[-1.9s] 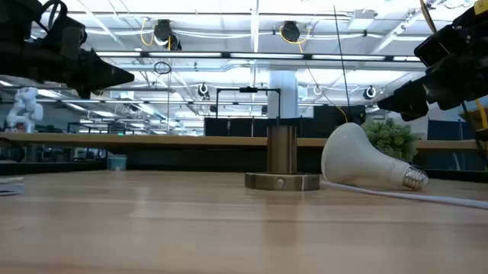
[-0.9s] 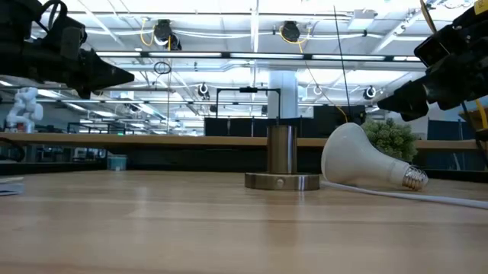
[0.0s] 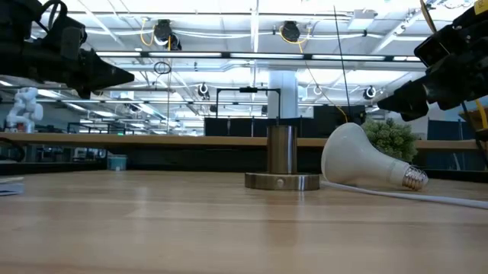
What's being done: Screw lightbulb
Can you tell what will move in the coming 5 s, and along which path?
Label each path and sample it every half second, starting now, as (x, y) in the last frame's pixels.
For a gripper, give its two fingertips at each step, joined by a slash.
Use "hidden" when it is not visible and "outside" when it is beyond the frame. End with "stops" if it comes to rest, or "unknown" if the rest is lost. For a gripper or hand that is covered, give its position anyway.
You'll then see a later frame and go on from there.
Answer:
white light bulb: (366, 158) (366, 158) (366, 158) (366, 158) (366, 158) (366, 158) (366, 158) (366, 158) (366, 158) (357, 154) (331, 82)
robot's right gripper: (395, 95)/(380, 105) (395, 95)/(380, 105) (395, 95)/(380, 105) (391, 91)/(379, 104) (383, 89)/(378, 109) (382, 90)/(378, 111) (371, 91)/(371, 111) (397, 115)/(402, 125) (388, 161)/(394, 159) (351, 184)/(356, 181) (385, 122)/(388, 124)

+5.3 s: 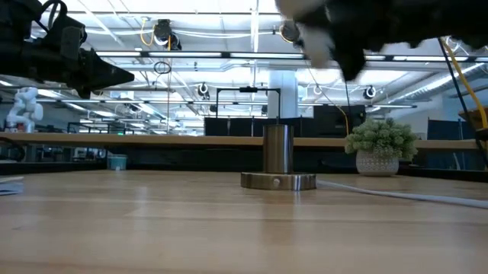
white light bulb: (309, 14) (289, 15) (282, 42) (280, 48) (280, 53) (281, 61) stops
robot's right gripper: (296, 20)/(295, 37) (271, 20)/(269, 33) (264, 63)/(265, 72) (262, 63)/(264, 72) (263, 71)/(265, 80) (265, 80)/(267, 89) stops

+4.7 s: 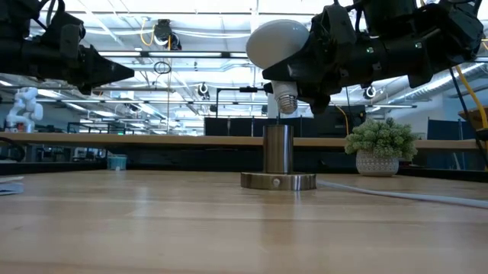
white light bulb: (281, 59) (281, 60) (281, 60) (281, 60) (281, 60) (282, 58) (276, 59) (272, 68) (274, 74) (276, 75) (277, 82)
robot's left gripper: (133, 74)/(133, 74) (133, 71)/(133, 71) (142, 59)/(141, 59) (159, 63)/(156, 56) (210, 68)/(209, 62) (238, 83)/(235, 75) (249, 80)/(247, 72) (251, 86)/(249, 79) (251, 84)/(250, 76) (253, 76)/(251, 68) (251, 85)/(249, 78)
robot's right gripper: (265, 75)/(266, 87) (265, 77)/(266, 88) (264, 76)/(266, 87) (264, 77)/(266, 89) (264, 76)/(266, 88) (266, 73)/(267, 86) (266, 76)/(267, 87) (258, 92)/(260, 99) (261, 100)/(264, 106) (263, 106)/(267, 113) (266, 113)/(270, 118)

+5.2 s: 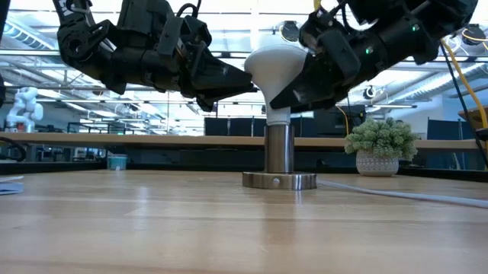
robot's left gripper: (251, 86)/(249, 79) (251, 86)/(249, 79) (251, 87)/(249, 80) (245, 108)/(244, 102) (239, 112)/(239, 111) (247, 100)/(247, 100) (259, 113)/(259, 113) (260, 113)/(260, 113) (260, 112)/(260, 112) (265, 110)/(265, 110) (266, 113)/(266, 113)
robot's right gripper: (272, 106)/(275, 112) (287, 111)/(288, 117) (303, 112)/(304, 118) (316, 129)/(316, 129) (341, 148)/(341, 148) (313, 117)/(313, 117) (302, 107)/(302, 107) (298, 112)/(298, 112) (292, 121)/(292, 121) (292, 114)/(292, 114) (296, 109)/(296, 109)

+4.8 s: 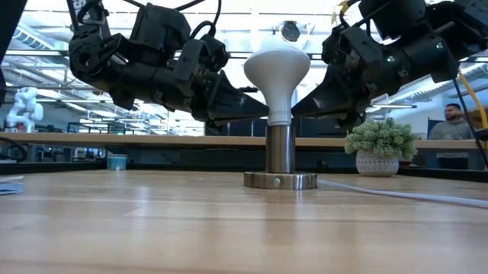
white light bulb: (278, 86) (282, 85) (281, 84) (283, 83) (281, 83) (287, 86) (287, 86) (287, 86) (285, 85) (285, 85) (291, 85)
robot's left gripper: (266, 112)/(266, 112) (266, 112)/(266, 112) (265, 113)/(265, 113) (261, 126)/(261, 126) (265, 108)/(265, 108) (265, 117)/(265, 117) (253, 134)/(253, 134) (234, 145)/(234, 145) (228, 144)/(228, 144) (233, 136)/(233, 136) (234, 136)/(234, 136)
robot's right gripper: (293, 112)/(293, 112) (302, 113)/(302, 113) (295, 109)/(295, 109) (302, 109)/(302, 109) (295, 108)/(295, 108) (299, 103)/(299, 103) (324, 145)/(324, 145) (331, 153)/(331, 153) (345, 210)/(345, 210) (329, 143)/(329, 143) (393, 209)/(393, 209)

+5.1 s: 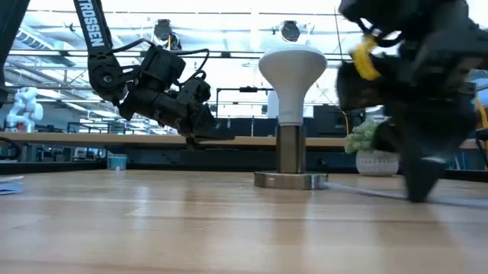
white light bulb: (292, 85) (300, 86) (300, 86) (300, 86) (298, 91) (298, 96) (298, 96) (298, 96) (298, 96) (297, 96) (293, 95)
white power cord: (408, 197) (415, 195) (415, 195) (415, 195) (416, 189) (421, 186) (422, 186) (422, 186) (422, 186) (421, 186) (418, 186)
robot's left gripper: (234, 136)/(234, 136) (234, 136)/(234, 136) (233, 138)/(233, 138) (233, 140)/(233, 140) (233, 140)/(233, 140) (230, 144)/(230, 144) (233, 138)/(233, 138) (252, 117)/(252, 117) (277, 120)/(277, 120) (285, 111)/(285, 111) (284, 113)/(284, 113)
robot's right gripper: (415, 203)/(415, 203) (383, 180)/(383, 180) (411, 140)/(411, 140) (464, 204)/(464, 204) (408, 191)/(408, 191) (361, 161)/(361, 161) (356, 118)/(356, 118) (335, 112)/(335, 112) (321, 113)/(321, 113) (313, 112)/(313, 112) (300, 114)/(300, 114)

